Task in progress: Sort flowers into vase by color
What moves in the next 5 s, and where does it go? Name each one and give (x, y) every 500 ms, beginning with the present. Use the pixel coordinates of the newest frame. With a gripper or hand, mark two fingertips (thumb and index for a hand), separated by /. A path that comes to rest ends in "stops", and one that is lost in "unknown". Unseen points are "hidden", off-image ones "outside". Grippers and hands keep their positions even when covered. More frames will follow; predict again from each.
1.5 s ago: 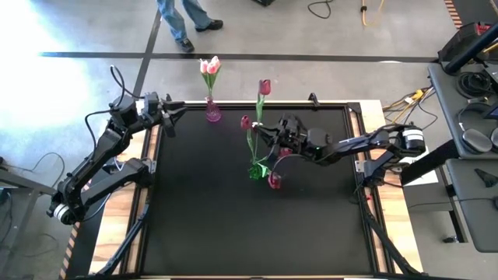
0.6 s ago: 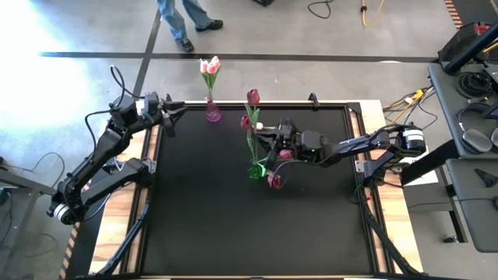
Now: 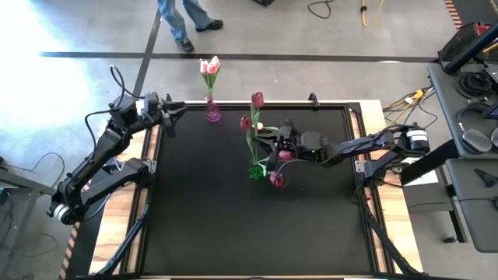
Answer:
dark red tulip: (256, 130) (254, 135) (253, 140) (254, 145) stops
light pink tulip: (288, 132) (288, 132) (288, 132) (288, 132) (288, 132) (287, 130) (283, 120) (279, 110) (265, 86) (233, 72) (211, 84)
robot's left gripper: (185, 104)/(187, 109) (185, 104)/(187, 109) (185, 104)/(187, 109) (185, 104)/(188, 109) (186, 105)/(189, 109) (188, 107)/(190, 109) (188, 107)/(190, 109) (188, 107)/(190, 109) (187, 95)/(188, 97) (192, 90)/(193, 95) (205, 79)/(204, 86)
robot's right gripper: (251, 137)/(252, 137) (254, 140)/(255, 139) (250, 145)/(252, 143) (257, 144)/(260, 138) (286, 126)/(287, 125) (281, 128)/(283, 124) (276, 133)/(278, 128) (273, 127)/(274, 127) (265, 75)/(265, 75) (235, 70)/(235, 70) (212, 76)/(212, 76)

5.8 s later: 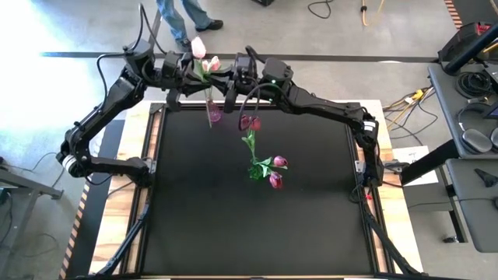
light pink tulip: (204, 79) (198, 72) (192, 64) (195, 64) (199, 64) (203, 67) (206, 80) (206, 89) stops
human hand: outside outside (166, 265)/(163, 257) (170, 262)/(167, 253) (174, 259)/(171, 249) (175, 258)/(172, 247) (174, 260)/(172, 249) (174, 265)/(171, 254) (163, 272)/(161, 263) (156, 277)/(153, 268) outside
robot's left gripper: (210, 86)/(210, 86) (202, 74)/(202, 74) (197, 66)/(197, 66) (200, 63)/(200, 63) (200, 64)/(200, 64) (203, 67)/(204, 69) (203, 71)/(207, 76) (205, 78)/(205, 79) (199, 78)/(202, 84) (191, 81)/(195, 87) (187, 95)/(188, 95)
robot's right gripper: (206, 75)/(206, 74) (221, 70)/(226, 61) (228, 68)/(232, 61) (228, 69)/(232, 63) (228, 69)/(232, 63) (229, 71)/(231, 65) (229, 70)/(231, 66) (229, 70)/(231, 67) (230, 76)/(233, 70) (250, 80)/(250, 80) (259, 92)/(259, 92)

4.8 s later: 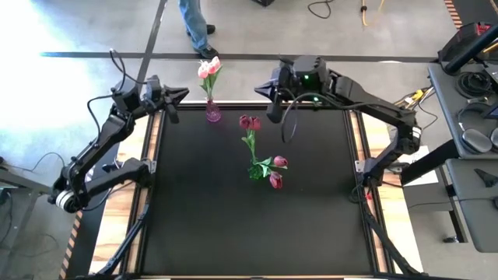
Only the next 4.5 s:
robot's left gripper: (188, 88)/(189, 91) (184, 99)/(184, 99) (182, 105)/(182, 105) (181, 121)/(181, 121) (178, 129)/(178, 129) (185, 131)/(185, 131) (194, 141)/(194, 141) (199, 151)/(199, 151) stops
robot's right gripper: (255, 90)/(255, 90) (272, 98)/(272, 98) (295, 112)/(295, 112) (311, 123)/(311, 123) (315, 137)/(315, 137) (317, 137)/(317, 137) stops

